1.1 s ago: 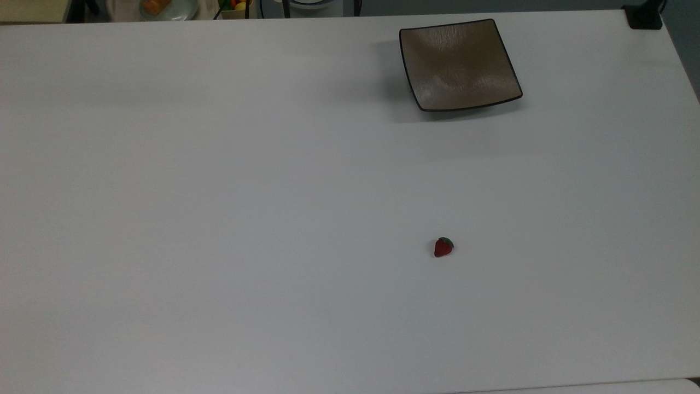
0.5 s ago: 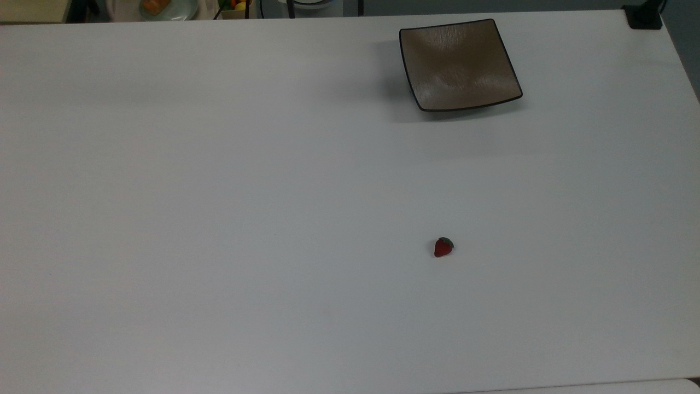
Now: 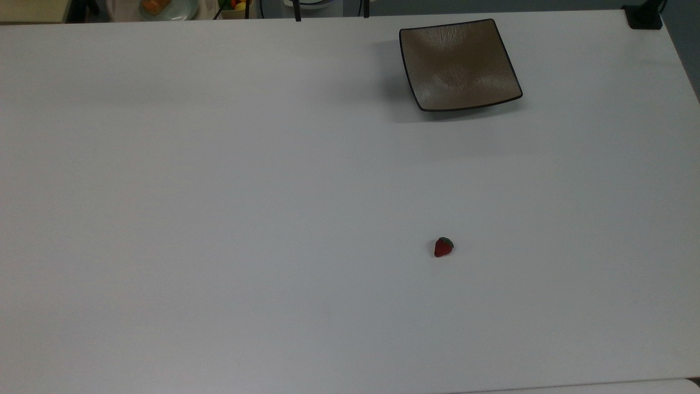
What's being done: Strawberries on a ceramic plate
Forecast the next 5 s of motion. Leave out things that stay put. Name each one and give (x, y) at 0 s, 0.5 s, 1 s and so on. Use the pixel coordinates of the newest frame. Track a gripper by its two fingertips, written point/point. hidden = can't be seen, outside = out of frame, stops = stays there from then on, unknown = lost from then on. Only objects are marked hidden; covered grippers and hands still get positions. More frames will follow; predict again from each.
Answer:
gripper: (301, 15)/(363, 13) (344, 53)/(403, 46) (365, 97)/(424, 88) (387, 146)/(444, 135) (399, 181)/(455, 170) (413, 212)/(467, 200) (418, 233)/(467, 220) (425, 241)/(469, 227) (432, 249)/(469, 237) (441, 253)/(462, 246) (443, 254)/(458, 248)

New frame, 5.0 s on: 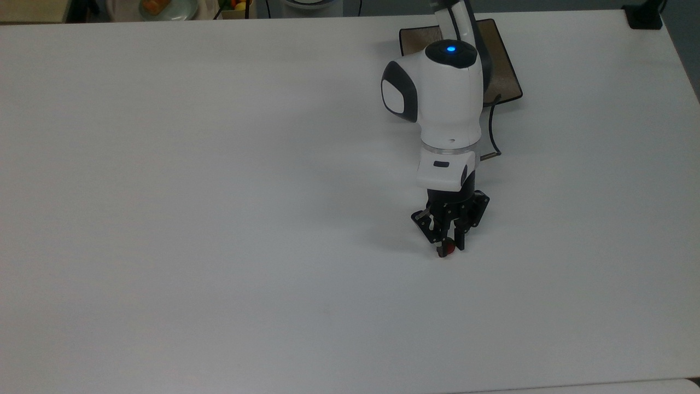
red strawberry: (446, 246) (446, 245) (430, 219) (410, 145) (416, 63) (437, 32) hidden hidden hidden (451, 79) (451, 78)
gripper: (443, 254)/(458, 248) (444, 254)/(459, 249) (425, 228)/(442, 224) (404, 154)/(422, 150) (405, 69)/(423, 65) (431, 36)/(447, 31) (449, 49)/(464, 45) (457, 72)/(471, 69) (448, 74)/(483, 66) (443, 67)/(492, 60) (373, 14)/(430, 17)

